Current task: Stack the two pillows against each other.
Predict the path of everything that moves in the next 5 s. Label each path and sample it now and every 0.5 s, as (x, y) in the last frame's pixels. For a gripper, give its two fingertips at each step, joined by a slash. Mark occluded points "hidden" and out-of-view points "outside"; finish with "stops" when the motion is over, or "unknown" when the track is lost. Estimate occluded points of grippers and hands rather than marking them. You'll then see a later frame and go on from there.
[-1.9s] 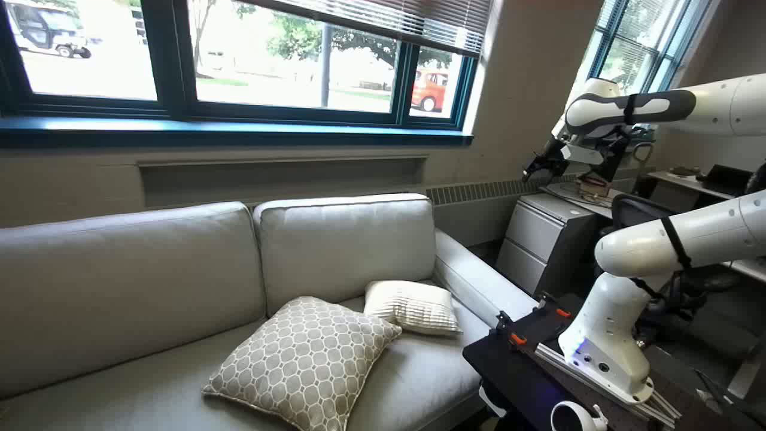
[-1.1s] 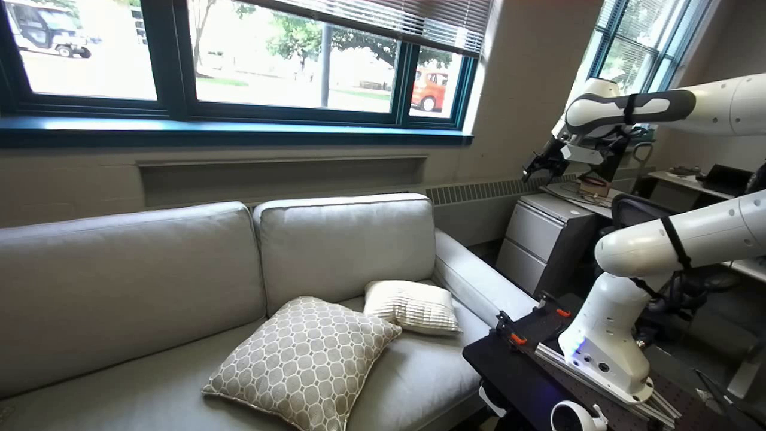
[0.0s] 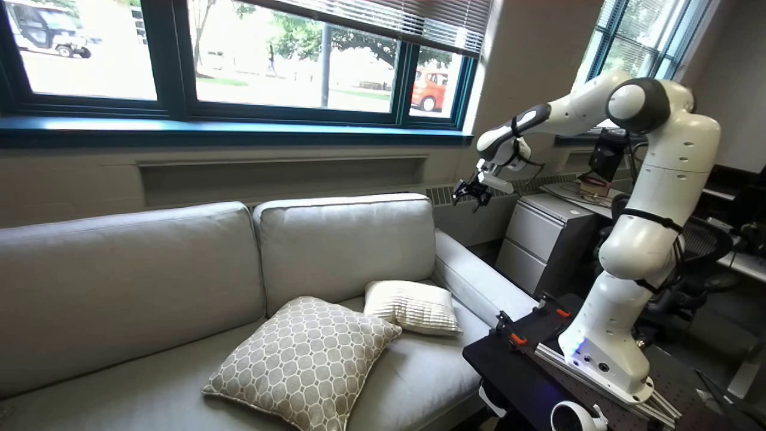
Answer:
gripper: (473, 211)/(455, 205) (444, 238)/(426, 232) (436, 244)/(419, 239) (440, 254)/(423, 249) (444, 285)/(428, 277) (441, 307)/(424, 299) (438, 309)/(421, 303) (433, 308)/(427, 306) (430, 302)/(427, 302) (444, 283)/(442, 282) (477, 277)/(471, 275)

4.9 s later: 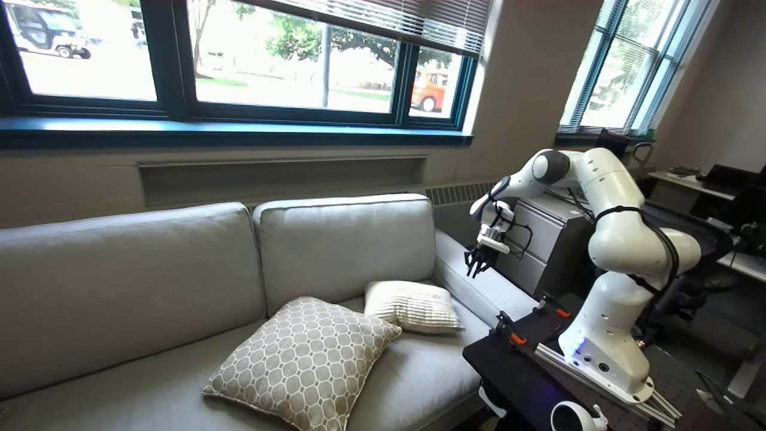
gripper: (473, 278)/(469, 276) (474, 281)/(460, 274) (462, 298)/(446, 289) (458, 303)/(442, 293) (444, 296)/(430, 285) (451, 304)/(435, 294) (438, 308)/(420, 302) (436, 313)/(420, 311) (432, 311)/(427, 310) (432, 302)/(430, 302) (440, 287)/(439, 286)

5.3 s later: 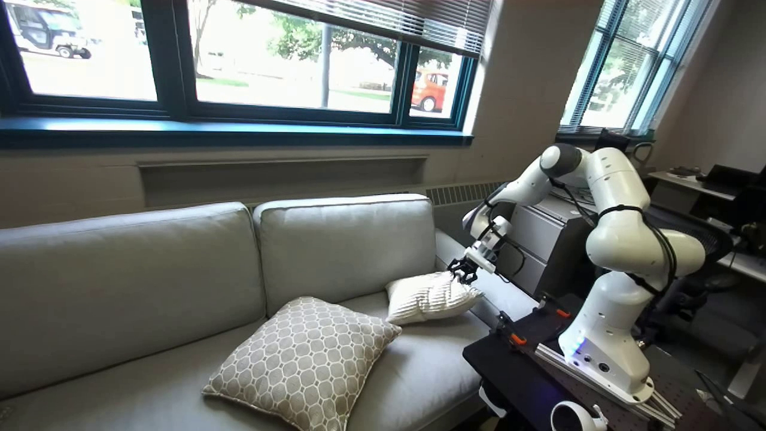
small white ribbed pillow: (432, 297) (464, 291) (481, 286) (468, 264) (461, 251) (461, 254) (454, 270) (454, 280) (457, 285) stops
gripper: (455, 284)/(453, 283) (486, 278)/(485, 276) (501, 269)/(501, 268) (480, 245)/(479, 244) (475, 228)/(474, 227) (469, 233)/(468, 232) (462, 262)/(461, 261) (467, 289)/(467, 288) (477, 289)/(469, 282) (488, 284)/(473, 270) (492, 275)/(477, 261)

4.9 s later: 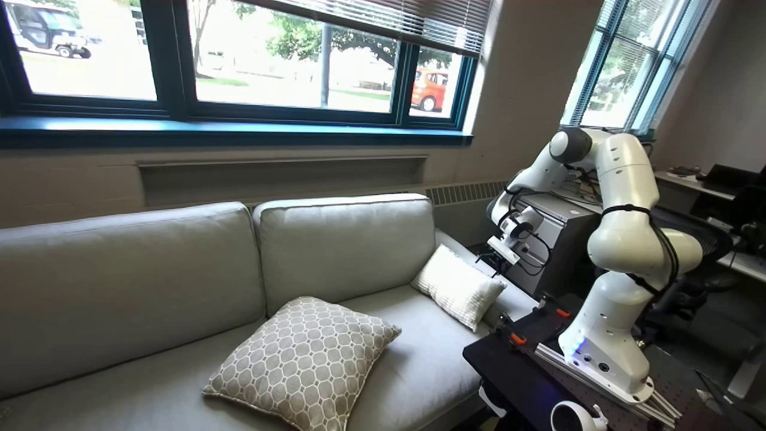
gripper: (493, 277)/(478, 263) (477, 261)/(461, 247) (441, 264)/(424, 251) (420, 279)/(400, 270) (429, 278)/(409, 270) (436, 282)/(421, 276) (417, 305)/(404, 297) (395, 317)/(382, 309) (387, 329)/(374, 322) (391, 333)/(381, 325) (392, 336)/(387, 331)

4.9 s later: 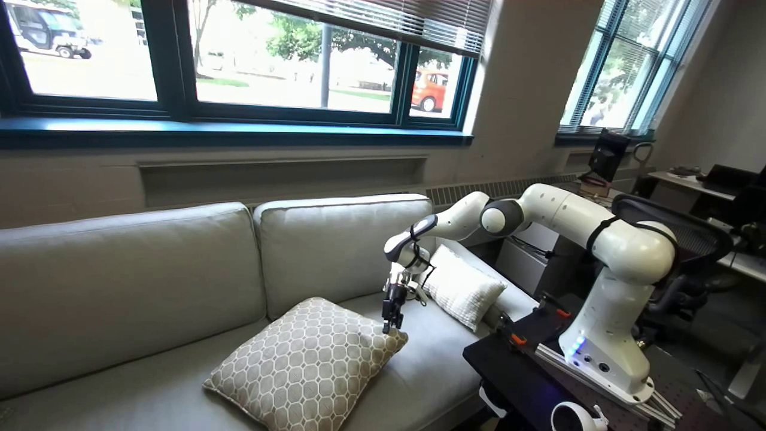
large beige patterned pillow: (305, 365) (305, 365) (317, 361) (330, 357) (352, 346) (369, 339) (386, 332) (416, 319) (455, 301) (477, 285) (482, 274)
gripper: (392, 336)/(386, 331) (390, 333)/(388, 332) (390, 322)/(388, 321) (402, 313)/(400, 312) (423, 312)/(422, 311) (436, 308)/(434, 307) (447, 283)/(445, 282) (474, 268)/(471, 267) (514, 256)/(511, 255) (534, 239)/(531, 238) (520, 216)/(517, 214)

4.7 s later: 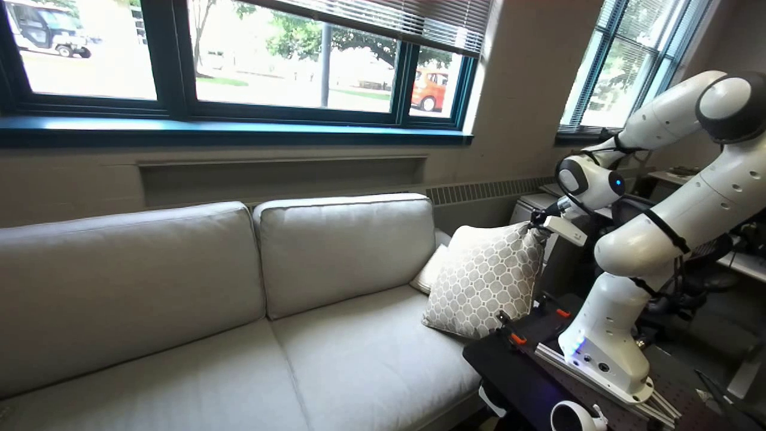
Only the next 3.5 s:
large beige patterned pillow: (486, 280) (479, 268) (473, 256) (480, 278) (485, 295) stops
gripper: (533, 229)/(530, 227) (508, 203)/(505, 201) (494, 178)/(492, 176) (485, 152)/(484, 151) (479, 173)/(475, 170) (479, 201)/(466, 194) (475, 220)/(460, 215) (478, 232)/(463, 229)

